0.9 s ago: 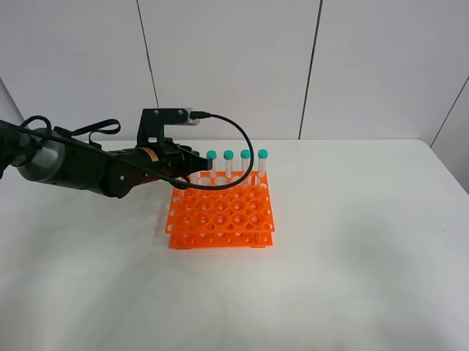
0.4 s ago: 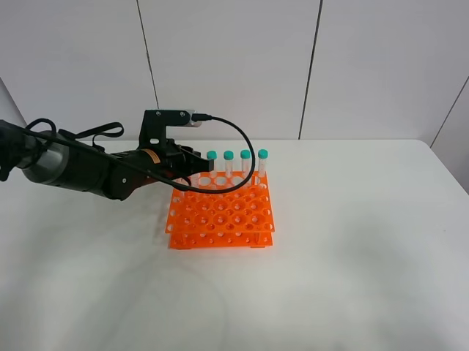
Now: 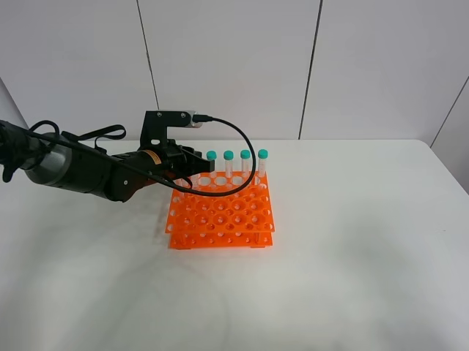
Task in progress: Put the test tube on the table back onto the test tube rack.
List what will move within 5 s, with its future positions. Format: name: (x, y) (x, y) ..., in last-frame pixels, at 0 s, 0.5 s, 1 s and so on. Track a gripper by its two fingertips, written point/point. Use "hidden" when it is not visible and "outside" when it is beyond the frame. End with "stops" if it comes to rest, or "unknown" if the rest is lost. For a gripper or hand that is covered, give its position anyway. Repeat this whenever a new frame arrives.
black robot gripper: (210, 166)/(196, 165) (210, 165)/(195, 164) (207, 171)/(193, 170) (206, 174)/(192, 173) (207, 173)/(192, 171) (207, 173)/(193, 170) (207, 172)/(193, 170) (210, 171)/(195, 169) (211, 173)/(195, 170) stops

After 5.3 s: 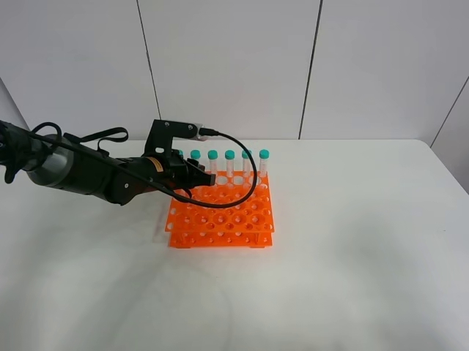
black robot gripper: (212, 179)/(194, 177) (212, 179)/(194, 178) (211, 178)/(192, 178) (195, 150)/(175, 156) (136, 136)/(117, 146) (109, 140)/(98, 150) (86, 135)/(78, 146) outside outside outside outside

